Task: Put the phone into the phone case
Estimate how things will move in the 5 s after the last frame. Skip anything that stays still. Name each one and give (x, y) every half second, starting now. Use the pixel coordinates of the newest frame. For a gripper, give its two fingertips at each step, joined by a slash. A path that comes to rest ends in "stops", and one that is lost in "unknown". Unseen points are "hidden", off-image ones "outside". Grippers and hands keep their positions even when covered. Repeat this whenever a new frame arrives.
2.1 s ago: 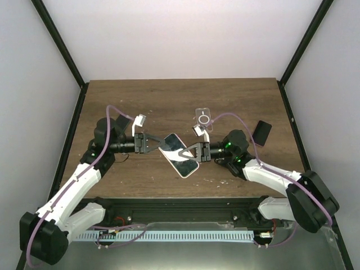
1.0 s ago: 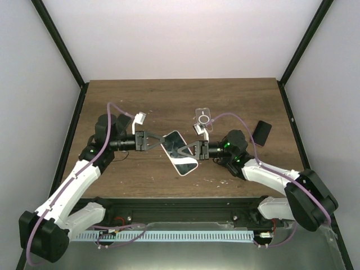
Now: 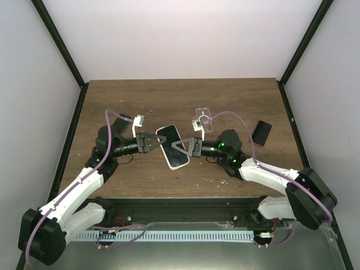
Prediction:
black-screen phone: (173, 147) (172, 152) (172, 158) (172, 163) (171, 165) (172, 159) (172, 153) (174, 143) (175, 135) (175, 132) (176, 137)
pale pink phone case: (173, 147) (172, 152) (172, 158) (172, 163) (171, 165) (172, 159) (172, 153) (174, 143) (175, 135) (175, 132) (176, 137)
robot's left gripper: (166, 139)/(166, 139) (166, 151)/(166, 151) (167, 154)/(167, 154) (168, 153)/(168, 153) (168, 157)/(168, 157) (168, 152)/(168, 152) (167, 142)/(168, 142) (165, 142)/(168, 141) (165, 148)/(167, 147) (166, 148)/(166, 148) (159, 145)/(167, 142)
robot's right gripper: (172, 144)/(173, 145) (175, 138)/(177, 135) (173, 145)/(174, 144) (174, 144)/(176, 143) (172, 147)/(173, 146) (173, 146)/(175, 144) (179, 159)/(180, 159) (179, 153)/(180, 153) (179, 141)/(179, 142) (178, 141)/(179, 141) (180, 145)/(180, 145)

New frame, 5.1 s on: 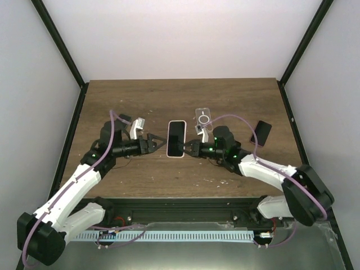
black-screen phone: (176, 139) (177, 156) stops
pale pink phone case: (176, 139) (177, 156) stops
dark phone with magenta edge: (261, 133) (261, 133) (261, 133) (261, 133) (261, 133) (261, 133) (261, 133) (260, 133) (250, 137) (233, 145) (221, 148)
black phone case: (229, 153) (229, 153) (229, 153) (229, 153) (229, 153) (229, 153) (229, 153) (229, 153) (228, 153) (217, 156) (213, 157)
robot's left gripper: (157, 144)/(166, 141) (145, 146)/(159, 143) (143, 147)/(158, 145) (143, 146)/(159, 145) (142, 146)/(158, 147) (141, 146)/(156, 147) (139, 145)/(155, 146) stops
robot's right gripper: (179, 148)/(180, 148) (179, 161)/(181, 162) (183, 142)/(197, 147) (227, 123)/(245, 131) (258, 124)/(276, 133) (256, 124)/(273, 132) (254, 129)/(271, 136) (253, 130)/(268, 135) (243, 136)/(257, 140) (224, 142)/(238, 146) (211, 144)/(226, 146)

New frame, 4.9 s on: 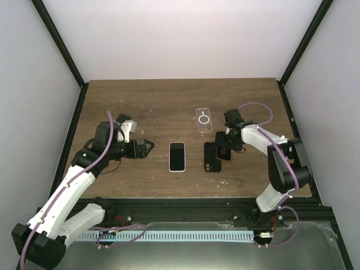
dark phone with magenta edge: (223, 146) (214, 151) (212, 155) (213, 156) (212, 156) (212, 156) (209, 157) (204, 158) (198, 160) (195, 161) (195, 161)
black phone case: (213, 157) (213, 157) (213, 157) (213, 157) (212, 157) (212, 157) (209, 157) (204, 159) (198, 161) (195, 162) (195, 161)
robot's left gripper: (137, 144)/(153, 145) (137, 144)/(153, 145) (137, 144)/(153, 145) (137, 144)/(153, 145) (137, 144)/(154, 145) (143, 147)/(155, 147) (164, 150)/(172, 149) (175, 155)/(181, 153) (180, 158)/(185, 156) (183, 163)/(187, 161) (188, 161)/(189, 161)
robot's right gripper: (216, 144)/(230, 147) (203, 148)/(218, 150) (203, 153)/(218, 154) (204, 153)/(219, 155) (204, 152)/(219, 154) (207, 151)/(220, 152) (212, 153)/(223, 155) (199, 156)/(207, 157) (199, 162)/(205, 164) stops

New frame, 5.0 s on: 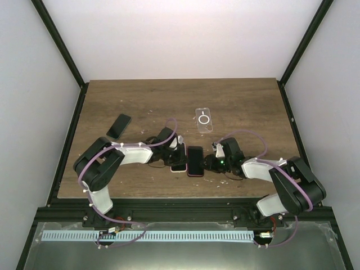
dark phone with magenta edge: (195, 161) (196, 161) (196, 161) (195, 160) (194, 160) (192, 160) (191, 159) (192, 160) (190, 149) (186, 148) (186, 146)
black phone case: (195, 161) (196, 161) (196, 161) (195, 161) (194, 161) (192, 160) (191, 160) (192, 160) (190, 150) (186, 148) (186, 146)
robot's left gripper: (188, 161)/(189, 161) (189, 161)/(192, 160) (187, 161)/(194, 160) (186, 164)/(190, 163) (187, 165)/(189, 164) (185, 165)/(188, 164) (185, 165)/(187, 165) (184, 166)/(187, 165) (172, 143)/(179, 141) (176, 140)/(177, 139) (178, 140)/(178, 140)
robot's right gripper: (199, 164)/(203, 166) (201, 164)/(205, 165) (202, 164)/(206, 166) (199, 162)/(204, 164) (198, 160)/(202, 163) (196, 157)/(199, 160) (194, 160)/(197, 163) (195, 164)/(196, 164) (195, 155)/(195, 155) (193, 154)/(192, 154) (191, 155)/(191, 155)

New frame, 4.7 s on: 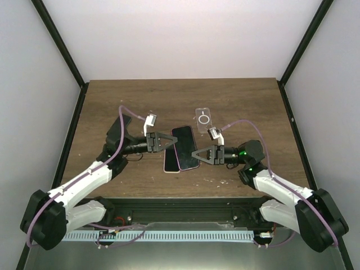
dark phone with magenta edge: (185, 148) (186, 144) (187, 139) (187, 138) (186, 145) (185, 150) (186, 153) (184, 157) (183, 157) (184, 158) (186, 152)
black phone case: (185, 148) (186, 144) (187, 139) (187, 138) (186, 145) (185, 150) (186, 153) (184, 157) (183, 157) (184, 158) (186, 152)
robot's left gripper: (177, 140)/(177, 140) (178, 140)/(178, 139) (179, 148)/(180, 145) (181, 150)/(182, 150) (177, 148)/(180, 145) (177, 138)/(177, 138) (178, 137)/(178, 137) (178, 145)/(178, 145) stops
robot's right gripper: (192, 154)/(191, 154) (192, 155)/(191, 155) (192, 147)/(192, 147) (192, 144)/(192, 145) (192, 147)/(192, 147) (191, 157)/(191, 157) (191, 156)/(192, 156) (190, 145)/(190, 143) (190, 141)/(191, 141) (188, 153)/(190, 151) (191, 152)/(191, 152)

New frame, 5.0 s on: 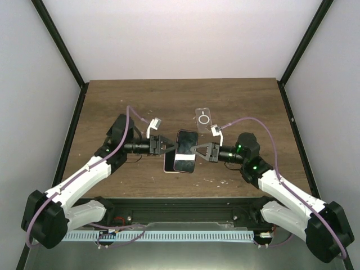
dark phone with magenta edge: (186, 151) (187, 142) (188, 142) (188, 142) (189, 145) (189, 154) (188, 160) (187, 161) (189, 160) (193, 162) (196, 163)
black phone case: (186, 151) (187, 142) (188, 142) (188, 142) (189, 145) (189, 154) (188, 160) (187, 161) (189, 160) (193, 162) (196, 163)
robot's left gripper: (175, 147)/(178, 146) (175, 155)/(176, 154) (175, 154)/(176, 154) (174, 154)/(177, 153) (177, 154)/(178, 154) (174, 148)/(179, 146) (179, 145)/(181, 144) (179, 145)/(180, 145) (164, 145)/(177, 142) (145, 132)/(163, 128) (141, 133)/(159, 129)
robot's right gripper: (191, 149)/(191, 149) (193, 140)/(193, 140) (193, 139)/(194, 140) (193, 140)/(194, 140) (195, 141)/(195, 141) (194, 153)/(195, 153) (192, 156)/(192, 156) (192, 157)/(192, 157) (193, 156)/(194, 156) (197, 159)/(198, 160) (199, 145)/(206, 147)

